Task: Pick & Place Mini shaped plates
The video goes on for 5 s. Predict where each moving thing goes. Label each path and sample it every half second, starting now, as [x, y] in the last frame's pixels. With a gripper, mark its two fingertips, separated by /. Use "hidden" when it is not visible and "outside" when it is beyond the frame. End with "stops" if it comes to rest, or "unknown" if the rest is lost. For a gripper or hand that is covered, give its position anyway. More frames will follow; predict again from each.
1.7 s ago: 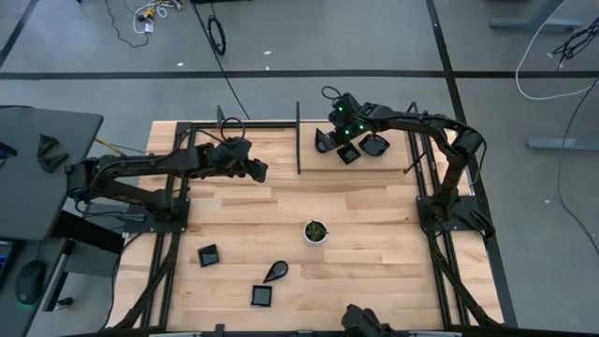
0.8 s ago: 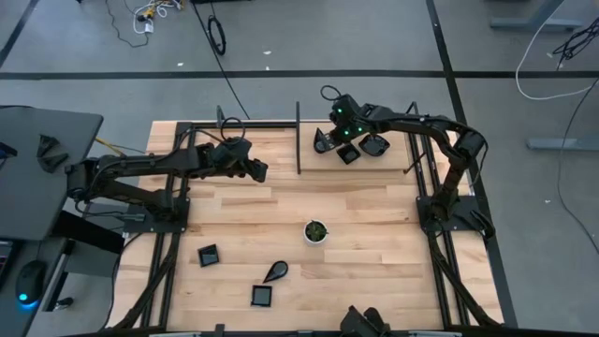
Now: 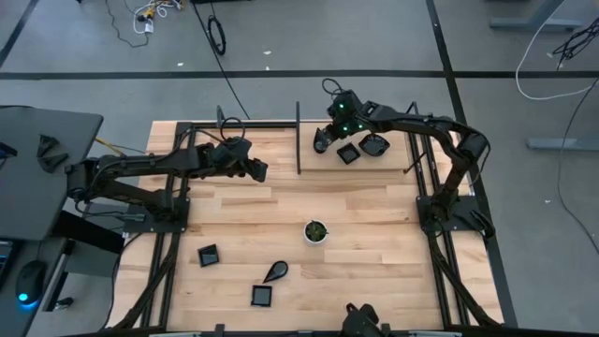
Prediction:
robot's left gripper: [261, 164]/[268, 166] [261, 163]/[267, 166] [261, 163]/[267, 166] [261, 163]/[267, 166] [261, 163]/[267, 166] [261, 163]/[267, 166] [256, 180]/[262, 183] [238, 223]/[244, 229] [195, 260]/[203, 265] [197, 260]/[206, 263] [206, 257]/[209, 258]
robot's right gripper: [322, 136]/[322, 135] [326, 143]/[326, 143] [324, 143]/[324, 143] [313, 141]/[313, 141] [316, 148]/[316, 148] [315, 134]/[315, 134] [311, 142]/[311, 142] [302, 189]/[302, 188] [308, 227]/[308, 227] stops

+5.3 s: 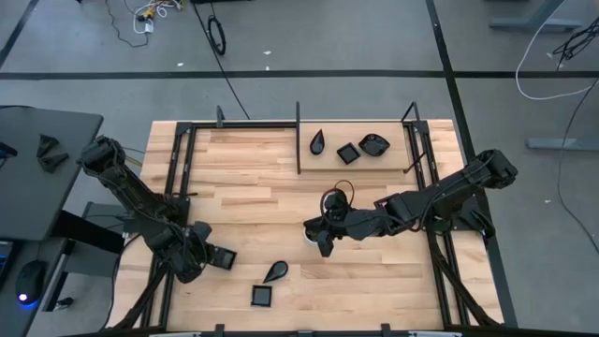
black square dish: [224, 258] [255, 243] [276, 226] [278, 219] [279, 218] [283, 213] [318, 179] [351, 147] [349, 150] stops
robot's left gripper: [217, 256]/[217, 256] [246, 241]/[246, 241] [269, 222]/[269, 222] [271, 215]/[271, 215] [271, 213]/[272, 213] [274, 208]/[275, 209] [273, 186]/[277, 188] [267, 162]/[273, 163] [263, 150]/[268, 150] [262, 149]/[267, 149] [266, 157]/[271, 158]
robot's right gripper: [304, 224]/[305, 224] [299, 213]/[300, 213] [294, 219]/[296, 210] [284, 215]/[286, 206] [282, 214]/[283, 209] [285, 208]/[286, 208] [334, 160]/[334, 160] [355, 143]/[355, 143] [353, 147]/[353, 147] [352, 147]/[355, 146] [342, 142]/[347, 136]

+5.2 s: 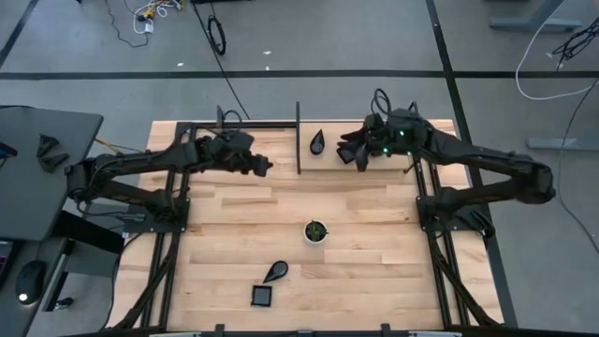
black teardrop dish: [276, 271] [276, 271] [276, 271] [276, 271] [276, 270] [275, 267] [274, 261] [272, 255] [287, 207] [315, 139] [318, 137]
robot's left gripper: [268, 163]/[273, 165] [259, 207]/[263, 211] [244, 245]/[248, 251] [232, 262]/[235, 267] [232, 260]/[235, 265] [232, 258]/[236, 263] [232, 258]/[235, 263] [232, 256]/[235, 261] [234, 249]/[237, 254] [241, 230]/[246, 235] [248, 208]/[253, 212]
robot's right gripper: [338, 143]/[341, 137] [312, 183]/[313, 181] [286, 257]/[286, 257] [270, 274]/[270, 268] [273, 270]/[270, 263] [277, 269]/[276, 264] [276, 266]/[276, 266] [276, 266]/[276, 266] [284, 207]/[284, 207] [338, 125]/[338, 125] [326, 138]/[326, 138]

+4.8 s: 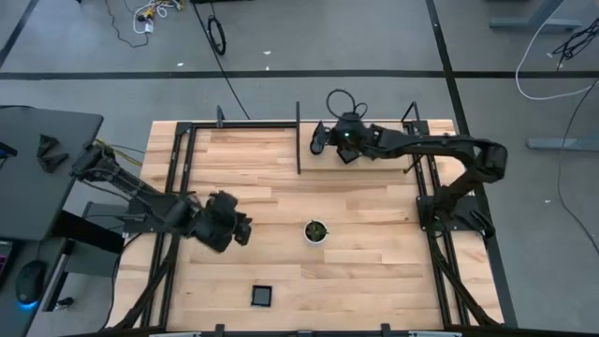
robot's left gripper: [247, 216]/[252, 220] [247, 195]/[253, 198] [247, 193]/[253, 196] [249, 193]/[255, 196] [244, 194]/[250, 198] [246, 228]/[250, 233] [230, 290]/[233, 296] [235, 300]/[240, 304] [250, 293]/[256, 296] [255, 290]/[257, 291] [263, 284]/[263, 284]
robot's right gripper: [327, 133]/[327, 133] [326, 138]/[326, 138] [324, 136]/[327, 137] [317, 137]/[320, 137] [314, 133]/[315, 133] [325, 190]/[325, 190] [306, 259]/[306, 259] [286, 288]/[287, 286] [283, 288]/[286, 280] [283, 287]/[286, 280] [291, 282]/[293, 275]

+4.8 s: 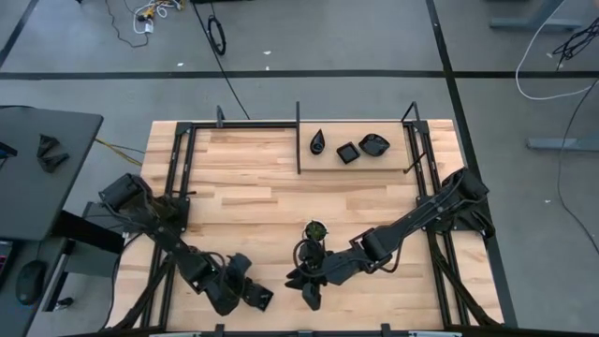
black square dish: [260, 298] [275, 285] [278, 283] [281, 281] [287, 280] [315, 239] [340, 175] [345, 140] [344, 140] [345, 148] [345, 154]
robot's left gripper: [258, 289]/[258, 289] [272, 275]/[273, 276] [278, 271]/[279, 272] [279, 271]/[280, 272] [283, 268]/[284, 269] [287, 241]/[292, 248] [291, 198]/[297, 203] [291, 188]/[298, 191] [291, 184]/[297, 187] stops
robot's right gripper: [285, 286]/[287, 279] [290, 280]/[292, 271] [288, 280]/[290, 271] [287, 276]/[289, 272] [292, 273]/[292, 273] [320, 256]/[320, 256] [351, 159]/[351, 159] [351, 132]/[351, 132] [351, 134]/[351, 134] [355, 147]/[355, 147] [348, 147]/[353, 145]

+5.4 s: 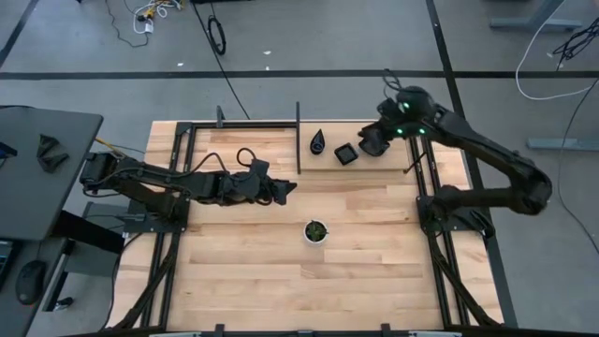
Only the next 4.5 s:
robot's left gripper: [290, 182]/[297, 184] [291, 184]/[297, 187] [292, 190]/[298, 192] [290, 191]/[297, 193] [287, 192]/[294, 194] [292, 194]/[296, 197] [278, 194]/[278, 194] [249, 201]/[249, 201] [243, 200]/[243, 200] [241, 203]/[241, 203]
robot's right gripper: [356, 134]/[361, 131] [370, 186]/[368, 182] [378, 192]/[378, 191] [375, 191]/[375, 191] [373, 194]/[373, 194] stops

